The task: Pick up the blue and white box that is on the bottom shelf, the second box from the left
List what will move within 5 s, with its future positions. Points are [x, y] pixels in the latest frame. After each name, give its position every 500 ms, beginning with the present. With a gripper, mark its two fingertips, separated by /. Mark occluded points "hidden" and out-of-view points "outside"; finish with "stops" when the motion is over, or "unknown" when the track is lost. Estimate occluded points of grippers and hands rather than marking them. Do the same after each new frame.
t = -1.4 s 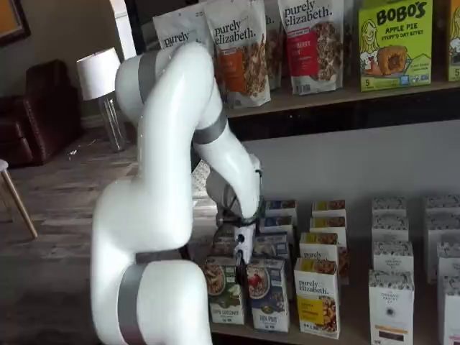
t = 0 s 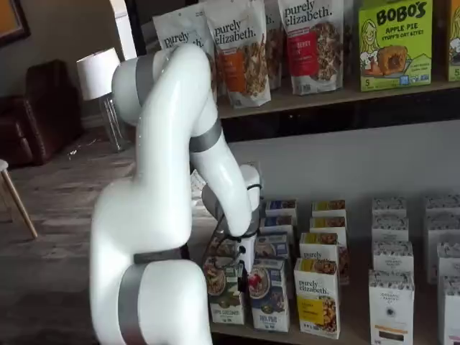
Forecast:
gripper: [243, 289]/[249, 263] [253, 287]/[258, 261] [258, 280]/[263, 256] [261, 275]/[266, 251] [266, 277]/[270, 254] [267, 281]/[271, 258] [265, 276]/[269, 254] [266, 274]/[271, 252] [268, 281]/[272, 259] [267, 282]/[271, 262] [267, 281]/[270, 265]

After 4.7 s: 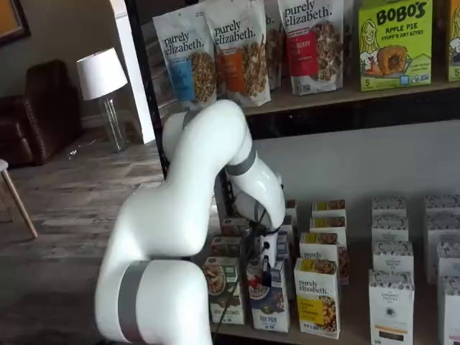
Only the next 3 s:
blue and white Flax Plus box: [268, 295] [268, 296] [267, 297] [264, 299] [258, 303] [250, 306] [240, 303]
gripper: [267, 281]/[270, 264] [267, 281]/[270, 265] [267, 280]/[269, 268] [265, 282]/[267, 271] [258, 288]/[261, 276] [247, 292]/[250, 279] [236, 286]/[239, 273]

